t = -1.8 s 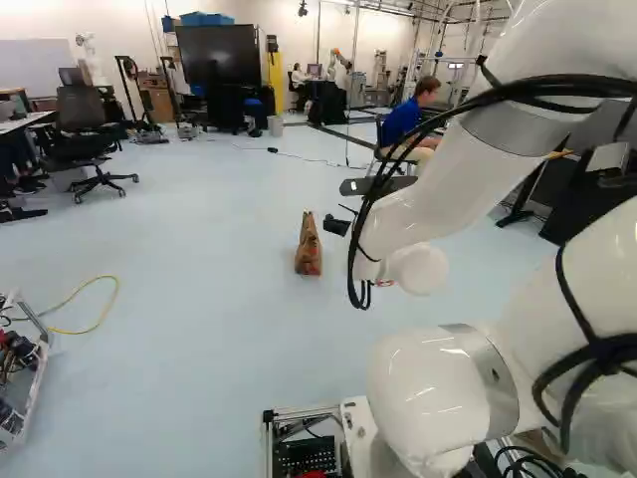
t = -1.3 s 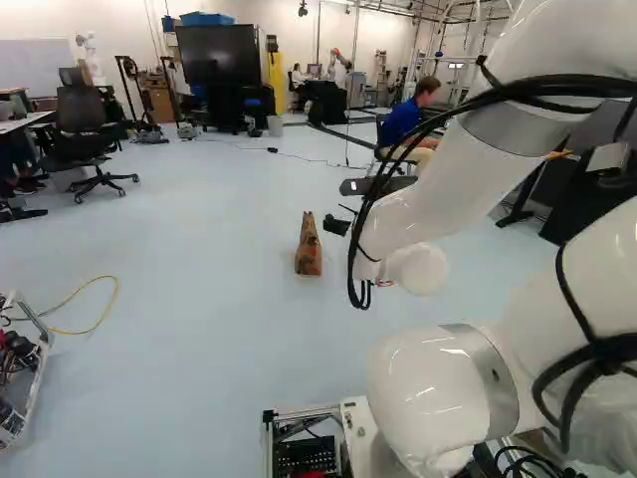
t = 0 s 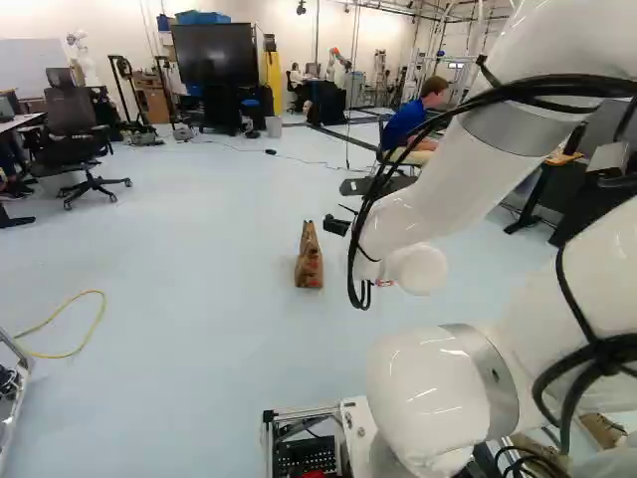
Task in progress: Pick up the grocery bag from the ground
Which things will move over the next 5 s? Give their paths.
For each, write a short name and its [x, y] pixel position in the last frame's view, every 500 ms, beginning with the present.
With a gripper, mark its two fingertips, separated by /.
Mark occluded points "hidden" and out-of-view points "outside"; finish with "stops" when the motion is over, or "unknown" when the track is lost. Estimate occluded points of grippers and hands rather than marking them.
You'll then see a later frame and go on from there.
brown paper grocery bag: [309, 258] [310, 273] [311, 287] [312, 302] [313, 311] stops
robot's right gripper: [328, 218]/[371, 216] [328, 218]/[371, 216] [328, 218]/[371, 216] [328, 218]/[371, 216] [326, 214]/[367, 212] [320, 233]/[358, 230] [312, 242]/[348, 239] [300, 231]/[334, 227] [292, 233]/[323, 229] [292, 246]/[322, 242] [292, 259]/[321, 254]

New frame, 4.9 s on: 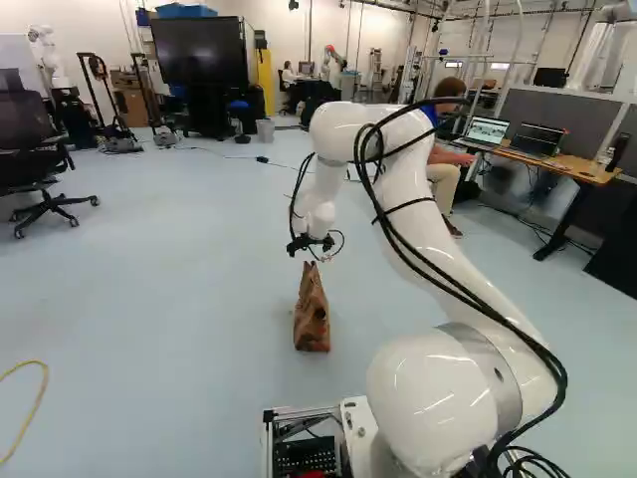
brown paper grocery bag: [313, 311] [313, 311] [313, 311] [313, 311] [313, 314] [311, 316] [310, 315] [309, 307] [308, 299] [307, 289] [307, 277]
robot's right gripper: [292, 256]/[321, 252] [293, 268]/[321, 263] [293, 279]/[320, 274] [293, 290]/[319, 285] [293, 300]/[319, 294] [300, 300]/[312, 298] [305, 298]/[306, 297] [305, 288]/[306, 288] [305, 278]/[307, 278] [306, 267]/[307, 267] [306, 255]/[307, 255]

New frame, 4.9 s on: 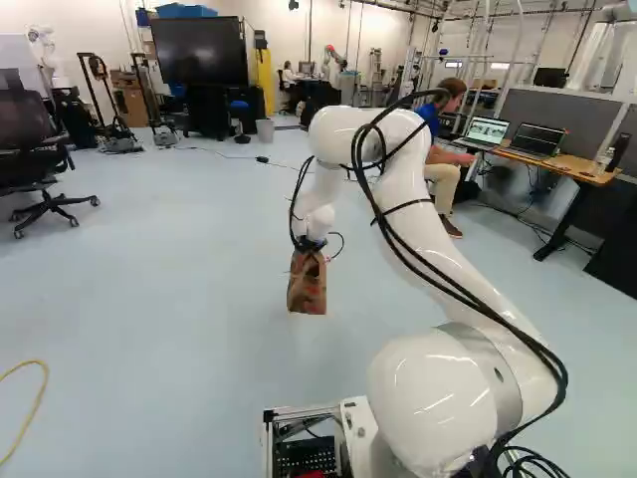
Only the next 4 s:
brown paper grocery bag: [307, 280] [307, 267] [307, 257] [308, 253] [310, 250] [314, 242] [321, 234] [330, 227] [337, 221]
robot's right gripper: [306, 257]/[307, 257] [306, 245]/[307, 245] [306, 232]/[307, 232] [307, 228]/[308, 228] [309, 225]/[310, 225] [315, 219]/[316, 219] [323, 214]/[324, 214] [333, 211]/[335, 211] [341, 213]/[343, 212]

